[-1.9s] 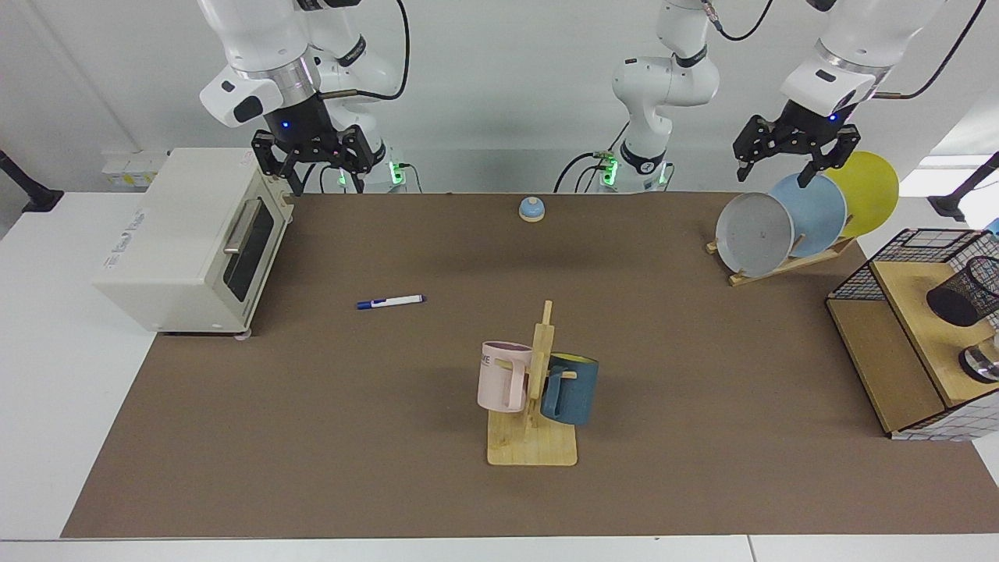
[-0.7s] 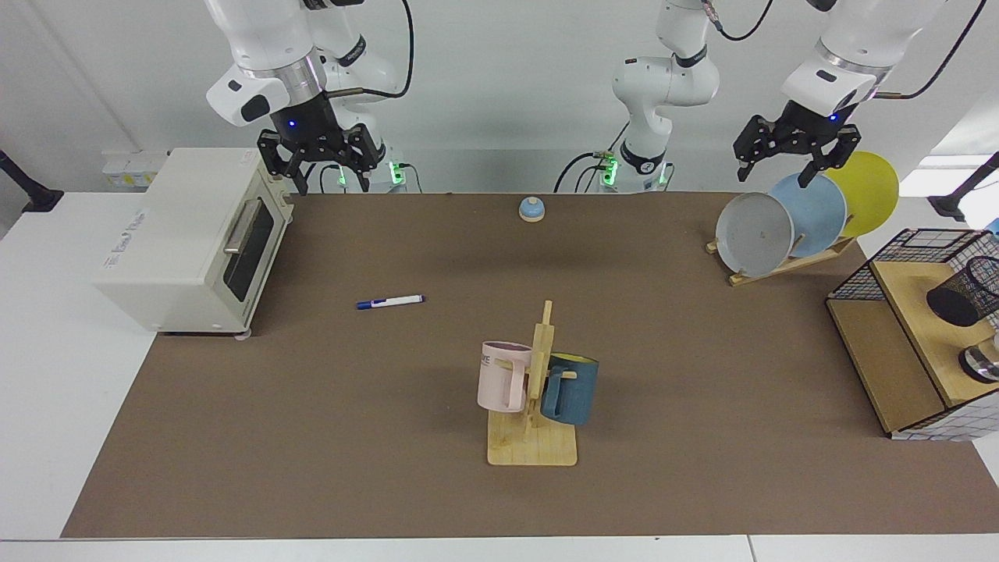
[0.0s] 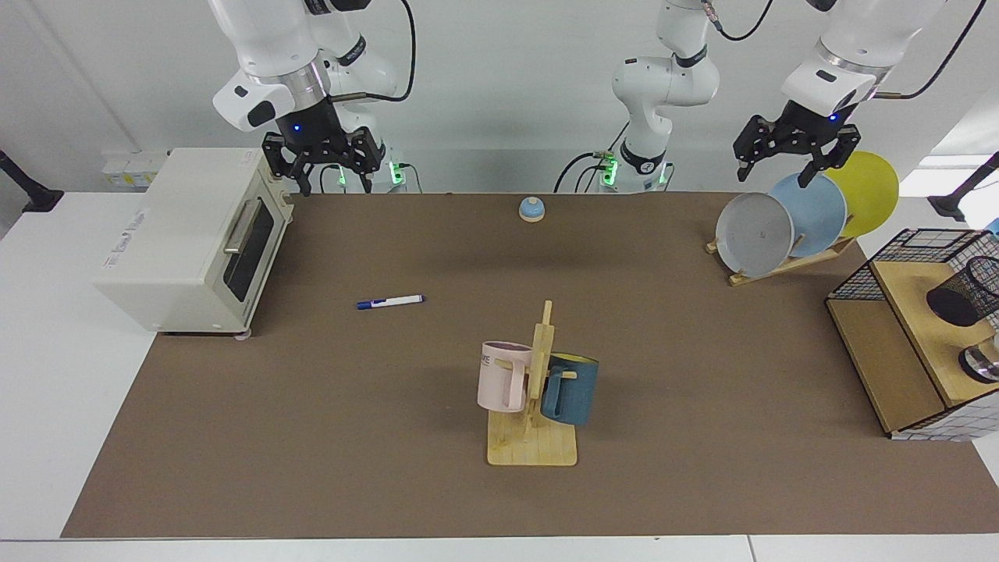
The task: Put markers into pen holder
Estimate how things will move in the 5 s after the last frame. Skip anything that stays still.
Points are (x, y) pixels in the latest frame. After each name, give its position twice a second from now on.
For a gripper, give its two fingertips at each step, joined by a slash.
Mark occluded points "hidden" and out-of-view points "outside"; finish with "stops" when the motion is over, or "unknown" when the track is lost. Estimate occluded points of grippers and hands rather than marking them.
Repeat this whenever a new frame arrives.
white marker with blue cap: (390, 301) (390, 301) (390, 301) (390, 301) (390, 301) (390, 301) (390, 301) (390, 301) (391, 305) (394, 307) (394, 279)
robot's right gripper: (311, 193)/(367, 190) (328, 232)/(377, 235) (350, 255)/(386, 273) (353, 272)/(370, 302) (363, 282)/(368, 313) (371, 285)/(376, 317) (377, 294)/(381, 324) (376, 294)/(380, 324) (379, 309)/(380, 315) (383, 309)/(384, 315) (384, 287)/(386, 293)

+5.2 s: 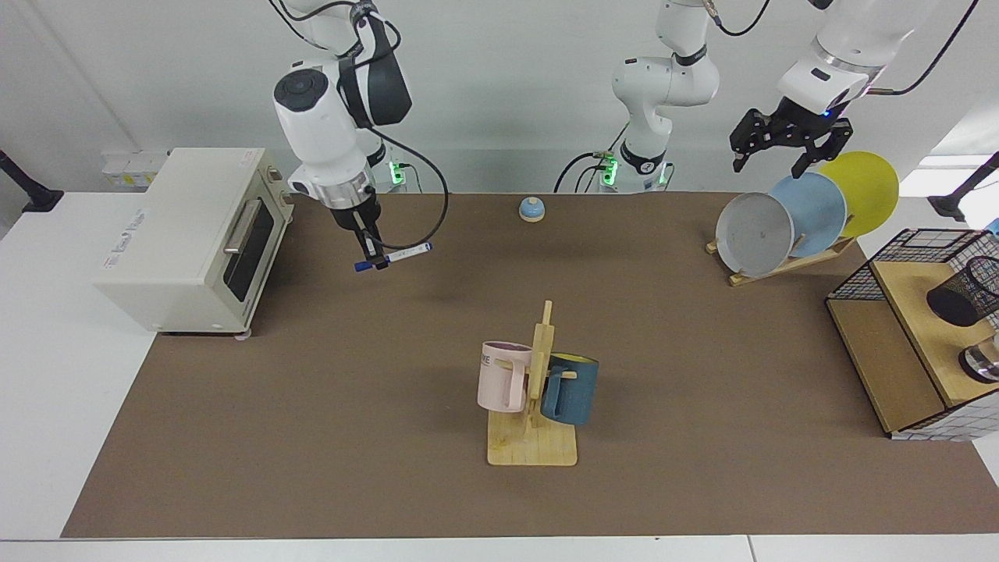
white marker with blue cap: (393, 256) (410, 201) (458, 186) (500, 179) (523, 178) (533, 180) stops
robot's left gripper: (739, 169)/(793, 174) (735, 168)/(789, 174) (733, 168)/(787, 174) (696, 162)/(747, 180) (653, 160)/(697, 192) (601, 162)/(628, 200) (557, 160)/(576, 196) (547, 172)/(561, 200) (542, 172)/(554, 197) (540, 174)/(550, 194) (542, 183)/(546, 190)
robot's right gripper: (380, 260)/(382, 266) (397, 204)/(400, 211) (446, 189)/(447, 195) (483, 184)/(485, 189) (509, 184)/(512, 189) (518, 185)/(521, 190) stops

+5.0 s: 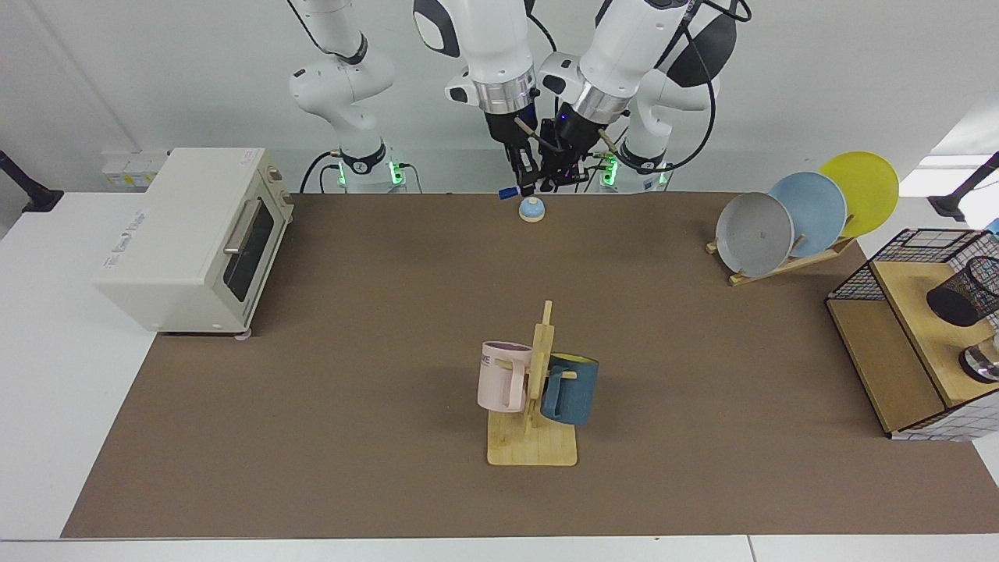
white marker with blue cap: (539, 184) (539, 184) (539, 184) (540, 184) (548, 187) (599, 208) (698, 229) (801, 233) (897, 228) (982, 219) hidden
robot's left gripper: (542, 183)/(546, 190) (542, 183)/(546, 190) (542, 182)/(545, 189) (542, 182)/(545, 189) (546, 184)/(550, 191) (594, 204)/(599, 211) (700, 226)/(707, 232) (820, 221)/(830, 226) (916, 212)/(926, 217) outside outside
robot's right gripper: (523, 188)/(526, 194) (523, 188)/(526, 194) (523, 186)/(528, 198) (517, 171)/(532, 201) (467, 186)/(486, 216) (383, 214)/(415, 238) (351, 218)/(400, 226) (331, 214)/(385, 215) (310, 209)/(365, 209) (293, 207)/(347, 209) (291, 207)/(344, 209)

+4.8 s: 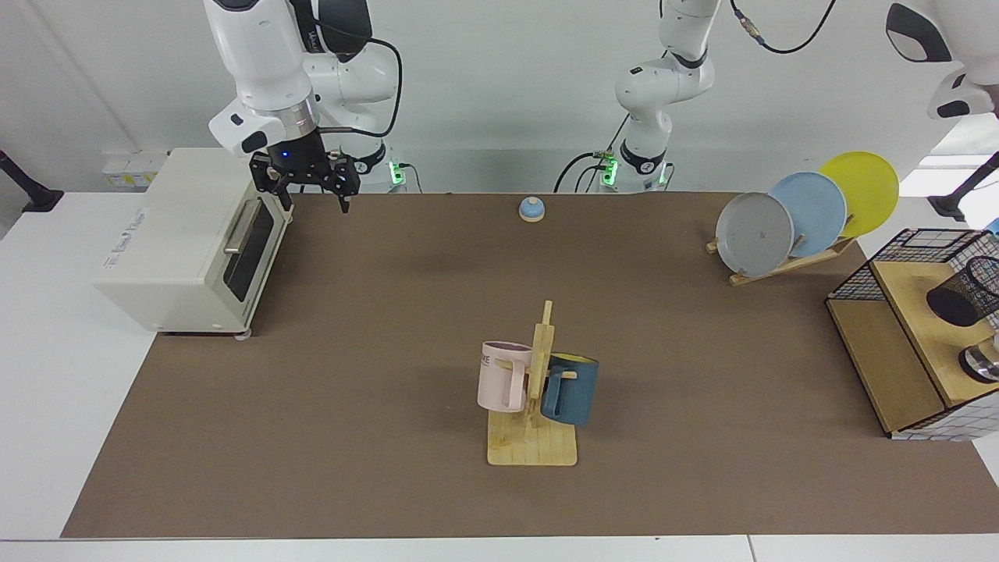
white marker with blue cap: hidden hidden hidden hidden (996, 292) (991, 291) (983, 287) (976, 293) stops

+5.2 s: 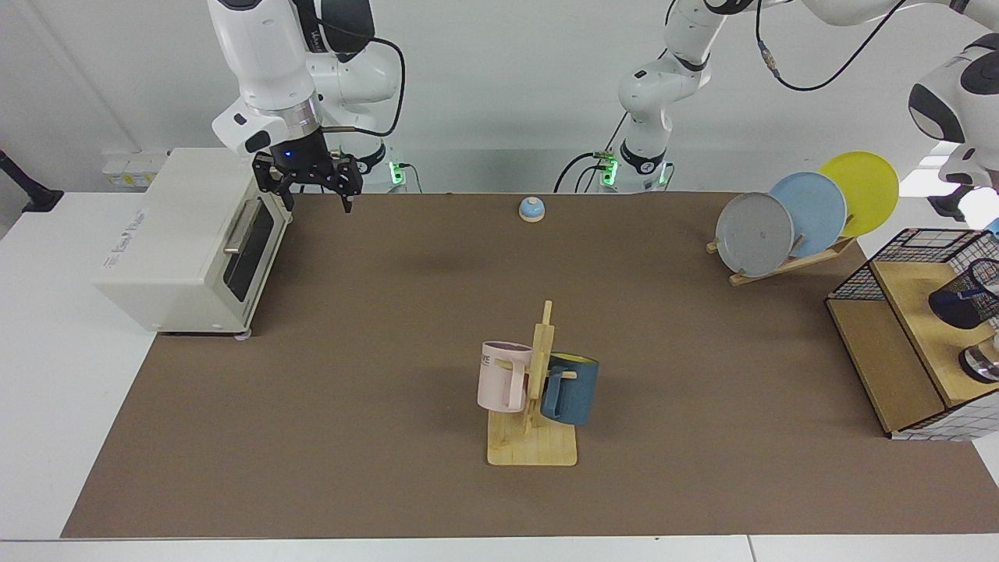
robot's left gripper: outside outside outside outside (922, 210)/(985, 236) (826, 215)/(891, 235) (750, 211)/(808, 221) (726, 198)/(781, 205) stops

